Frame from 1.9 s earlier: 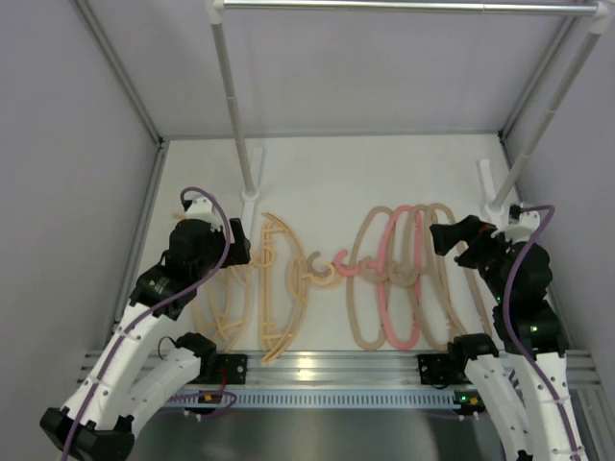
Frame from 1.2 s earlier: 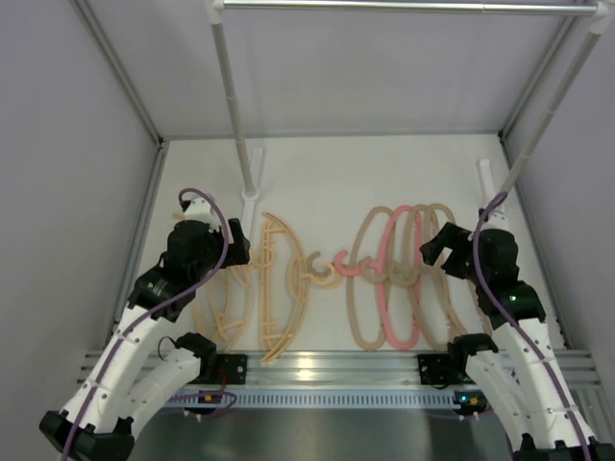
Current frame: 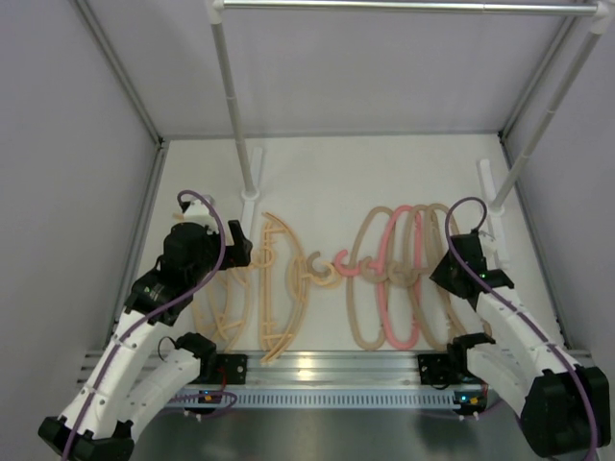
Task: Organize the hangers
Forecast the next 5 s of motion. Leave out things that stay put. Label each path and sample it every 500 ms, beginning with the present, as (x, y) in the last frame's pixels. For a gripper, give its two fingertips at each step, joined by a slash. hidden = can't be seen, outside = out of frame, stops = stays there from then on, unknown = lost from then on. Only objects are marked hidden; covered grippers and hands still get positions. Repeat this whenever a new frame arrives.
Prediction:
beige plastic hanger: (448, 275) (445, 275) (444, 275) (440, 275) (442, 275) (441, 273) (439, 257) (415, 232) (332, 137) (283, 93) (268, 73)
robot's right gripper: (437, 275)/(448, 282) (429, 279)/(441, 286) (429, 282)/(440, 288) (426, 282)/(436, 286) (425, 279)/(429, 281) (423, 278)/(427, 280) (425, 260)/(429, 261) (403, 236)/(407, 237) (315, 143)/(318, 145) (268, 91)/(269, 94) (257, 65)/(258, 68)

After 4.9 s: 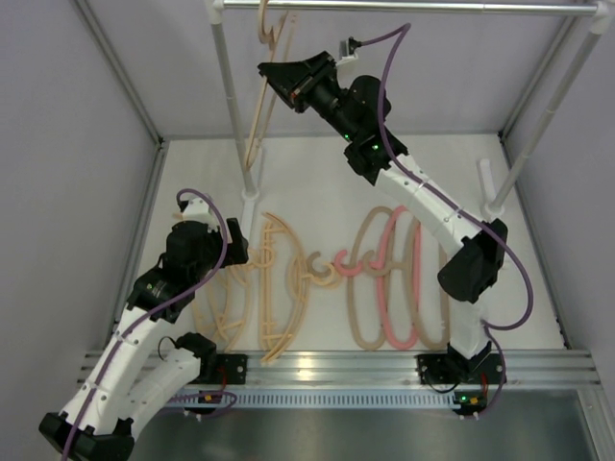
robot's right gripper: (258, 68)/(259, 71) (253, 65)/(254, 68) (254, 62)/(255, 65) (255, 62)/(256, 65) (253, 62)/(256, 70) (254, 68)/(263, 79) (265, 79)/(277, 89) (356, 169)/(371, 176) (400, 273)/(412, 278) (404, 284)/(417, 289) (403, 290)/(415, 294)

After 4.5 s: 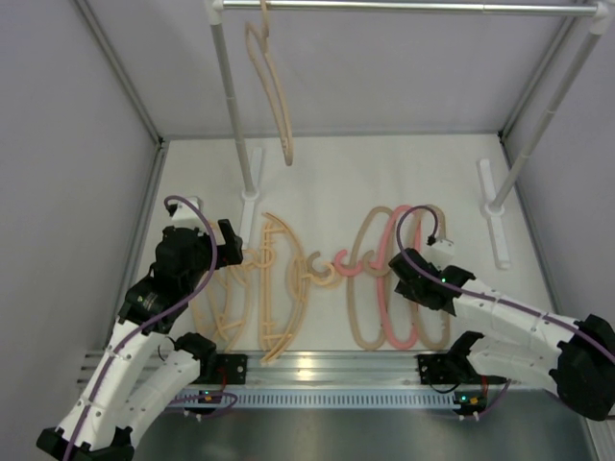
beige plastic hanger: (418, 275) (419, 276) (421, 277) (422, 278) (418, 271) (404, 244) (362, 174) (320, 108) (305, 87) (293, 71) (284, 69)
robot's right gripper: (404, 285)/(417, 290) (403, 290)/(414, 294) (403, 290)/(408, 292) (402, 289)/(405, 290) (401, 279)/(404, 280) (394, 258)/(397, 260) (357, 186)/(360, 187) (316, 125)/(318, 127) (299, 97)/(301, 99) (284, 74)/(286, 76) (275, 77)/(277, 79)

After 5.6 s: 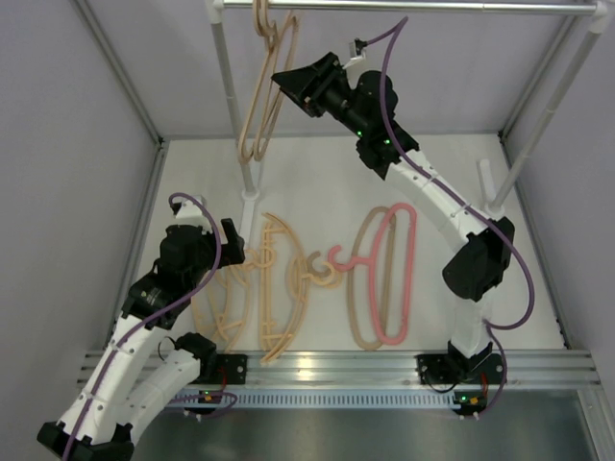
beige plastic hanger: (261, 78) (267, 81) (268, 82) (271, 82) stops
pink plastic hanger: (382, 271) (382, 271) (382, 271) (382, 271) (382, 271) (382, 271) (382, 266) (393, 238) (389, 187) (367, 130) (336, 94)
robot's right gripper: (273, 77)/(280, 87) (300, 90)/(312, 99) (354, 240)/(368, 243) (366, 274)/(380, 275) (365, 280)/(378, 281) (365, 284)/(373, 284) (369, 277)/(373, 278) (380, 247)/(384, 248) (380, 193)/(383, 195) (358, 139)/(360, 140) (327, 93)/(328, 95)

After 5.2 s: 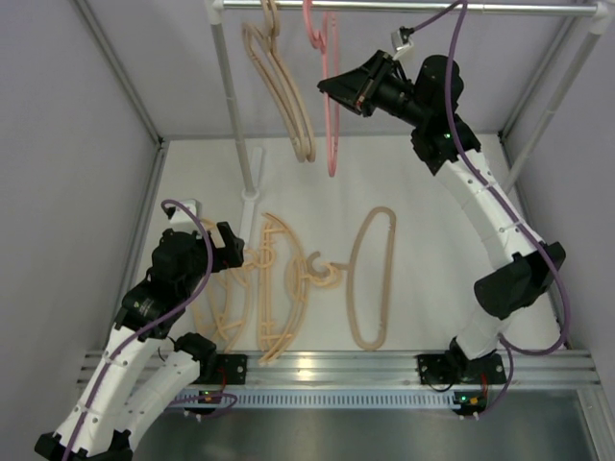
beige plastic hanger: (274, 81) (277, 72) (271, 72) (266, 74) (261, 73) (263, 75) (263, 80) (265, 80) (271, 81) stops
beige plastic hanger: (283, 80) (283, 71) (278, 72) (273, 74) (271, 73) (271, 75) (271, 80) (274, 80) (278, 81) stops
pink plastic hanger: (326, 82) (311, 65) (301, 67) (294, 68) (289, 70) (283, 71) (286, 78) stops
robot's right gripper: (319, 86)/(320, 88) (301, 68)/(302, 71) (291, 70)/(293, 72) (285, 70)/(285, 74) (278, 70)/(279, 73) (272, 69)/(273, 73) (278, 77)/(283, 86) (301, 83)/(310, 92) (343, 207)/(356, 211) (344, 282)/(357, 282) (346, 292)/(357, 292)

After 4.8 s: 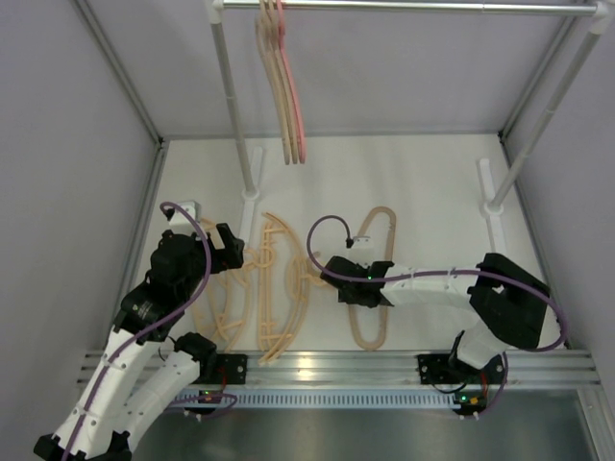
beige plastic hanger: (362, 276) (363, 276) (369, 264) (366, 249) (374, 237) (378, 223) (375, 177) (361, 142) (344, 109) (327, 82) (308, 75)
robot's right gripper: (345, 291)/(357, 291) (350, 291)/(353, 291) (355, 277)/(358, 277) (353, 258)/(356, 258) (366, 241)/(369, 242) (373, 225)/(375, 227) (377, 178)/(379, 180) (361, 144)/(362, 145) (346, 108)/(347, 110) (328, 82)/(328, 85) (306, 78)/(306, 81)

